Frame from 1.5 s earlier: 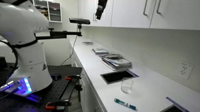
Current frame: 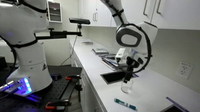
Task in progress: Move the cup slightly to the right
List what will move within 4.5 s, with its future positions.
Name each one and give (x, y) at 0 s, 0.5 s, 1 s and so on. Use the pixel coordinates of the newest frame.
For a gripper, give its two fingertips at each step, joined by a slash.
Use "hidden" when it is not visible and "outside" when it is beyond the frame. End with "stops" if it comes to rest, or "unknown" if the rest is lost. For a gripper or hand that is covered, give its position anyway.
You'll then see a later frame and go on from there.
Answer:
clear glass cup: (127, 85) (127, 85) (127, 85) (126, 83) (131, 85) (139, 91) (141, 95) (142, 97) stops
gripper: (125, 82)/(127, 74) (129, 87)/(130, 79) (126, 86)/(127, 83) (125, 84)/(125, 83) (131, 86)/(131, 86) (139, 92)/(139, 92) (141, 96)/(141, 96) (142, 98)/(142, 98) (145, 99)/(145, 93) (150, 90)/(149, 81)

